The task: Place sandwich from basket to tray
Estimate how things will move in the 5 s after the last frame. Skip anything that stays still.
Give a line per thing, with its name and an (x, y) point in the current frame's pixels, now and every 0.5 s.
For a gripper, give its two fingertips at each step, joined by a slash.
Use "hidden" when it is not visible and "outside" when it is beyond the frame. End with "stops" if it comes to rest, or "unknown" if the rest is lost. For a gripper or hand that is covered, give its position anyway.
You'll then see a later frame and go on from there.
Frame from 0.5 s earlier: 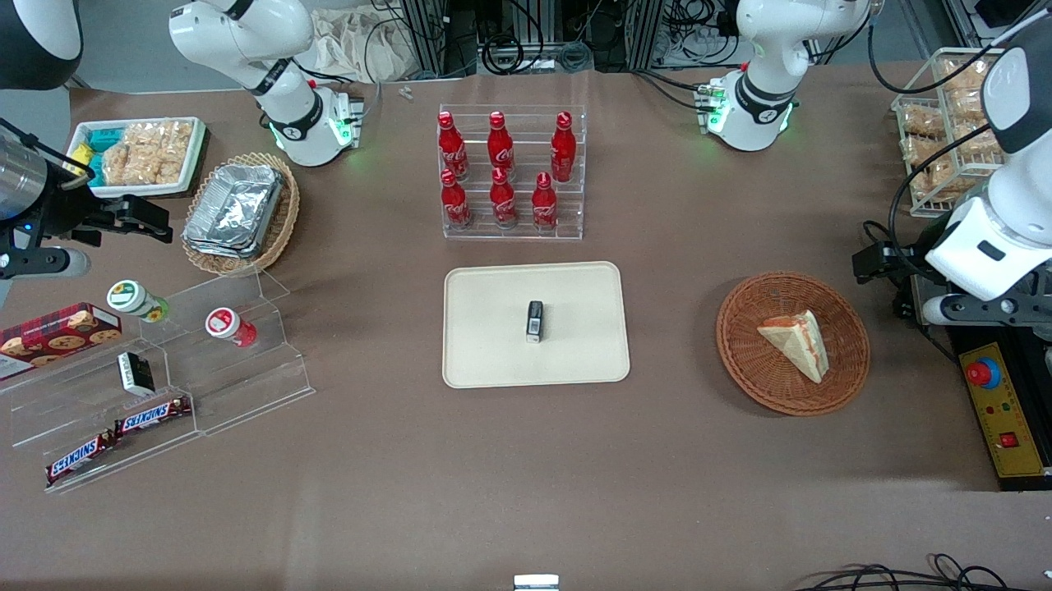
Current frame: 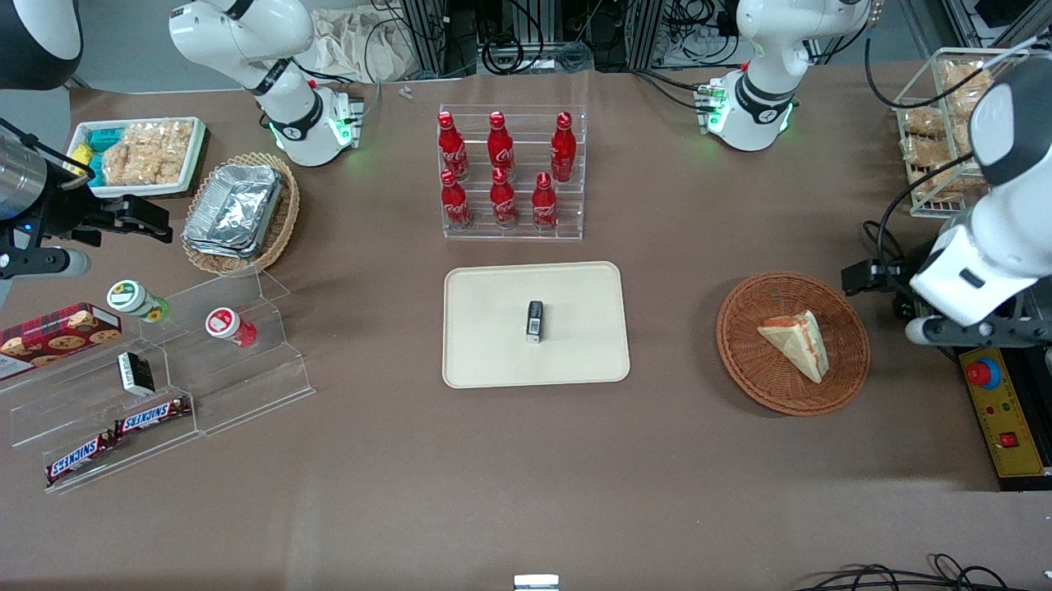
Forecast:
right gripper: (901, 304)/(914, 327) (866, 313)/(880, 336) (832, 323)/(845, 345) (813, 331)/(826, 353) (812, 337)/(825, 359) (794, 341)/(808, 363) (715, 341)/(733, 354) (636, 340)/(658, 345) (602, 335)/(626, 337) (584, 330)/(611, 332) (600, 330)/(634, 334)

